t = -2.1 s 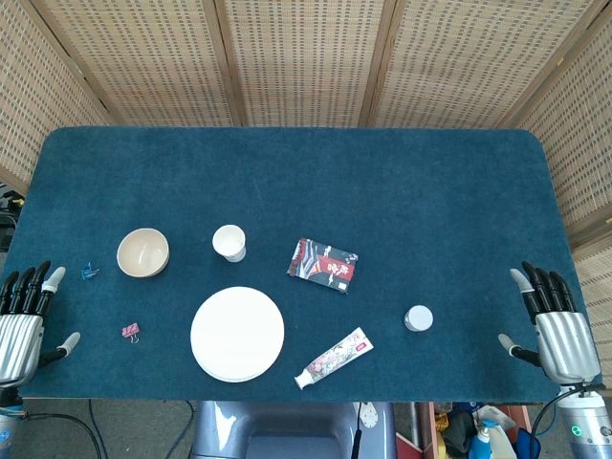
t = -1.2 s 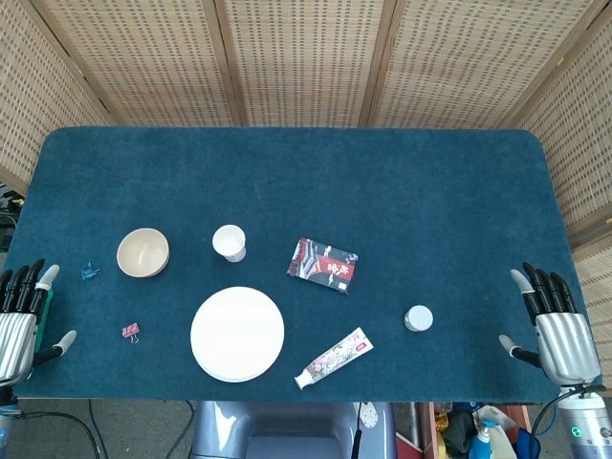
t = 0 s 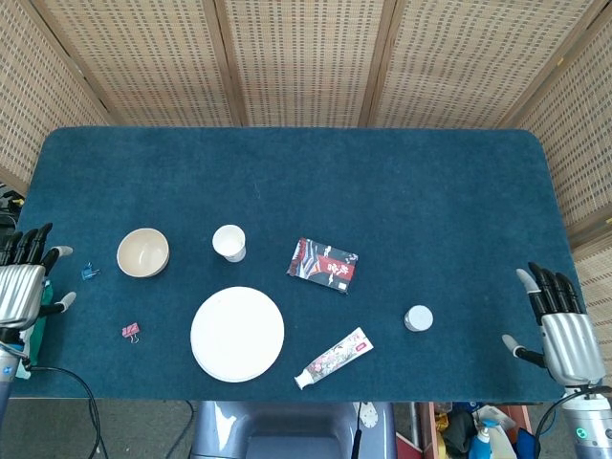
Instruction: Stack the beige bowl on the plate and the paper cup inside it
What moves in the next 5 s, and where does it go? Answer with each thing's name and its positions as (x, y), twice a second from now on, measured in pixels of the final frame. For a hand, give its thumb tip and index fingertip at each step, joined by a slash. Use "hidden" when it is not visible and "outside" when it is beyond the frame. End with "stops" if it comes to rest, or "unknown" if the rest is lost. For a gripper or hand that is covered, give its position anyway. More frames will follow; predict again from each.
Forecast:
beige bowl: (143, 252) (143, 252) (143, 252) (143, 252) (142, 251) (141, 247) (160, 241) (202, 265) (217, 295) (223, 309) (230, 320)
left robot hand: (74, 295)/(71, 251) (91, 288)/(91, 257) (112, 284)/(113, 258) (129, 281)/(131, 258) (133, 277)/(136, 262) (133, 271)/(135, 260) (148, 267)/(149, 258) (187, 291)/(189, 284) (198, 318)/(202, 312) (204, 331)/(209, 324) (211, 341)/(217, 333)
right robot hand: (504, 337)/(517, 270) (503, 336)/(518, 270) (504, 336)/(518, 269) (505, 335)/(520, 268) (506, 335)/(522, 268) (506, 335)/(521, 269) (506, 335)/(522, 269) (510, 334)/(528, 267) (510, 334)/(529, 267) stops

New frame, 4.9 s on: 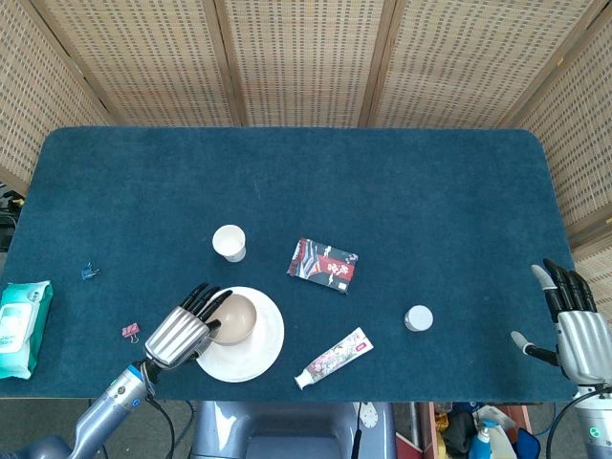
white paper cup: (229, 243) (229, 243) (229, 243) (229, 243) (229, 243) (229, 243) (229, 243) (230, 242) (231, 241) (217, 245) (228, 228)
left robot hand: (210, 340)/(216, 333) (214, 344)/(220, 336) (210, 344)/(225, 319) (194, 307)/(207, 276) (190, 278)/(202, 248) (203, 267)/(214, 241) (215, 262)/(225, 240) (225, 255)/(229, 243) (222, 252)/(225, 244) (208, 255)/(212, 246) (216, 242)/(219, 234)

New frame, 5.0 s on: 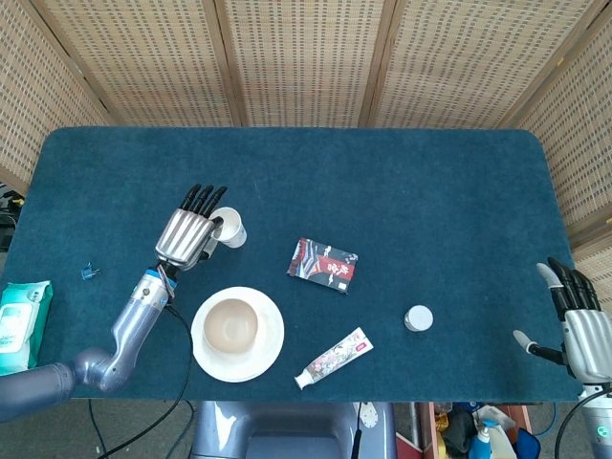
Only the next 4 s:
white paper cup: (228, 227) (232, 250) (223, 281) (225, 298) (224, 309) (227, 320) stops
left robot hand: (216, 240)/(219, 232) (216, 264)/(220, 257) (208, 295)/(212, 287) (208, 311)/(213, 304) (208, 320)/(213, 314) (209, 330)/(222, 313) (205, 324)/(224, 292) (159, 315)/(166, 265) (108, 326)/(104, 263)

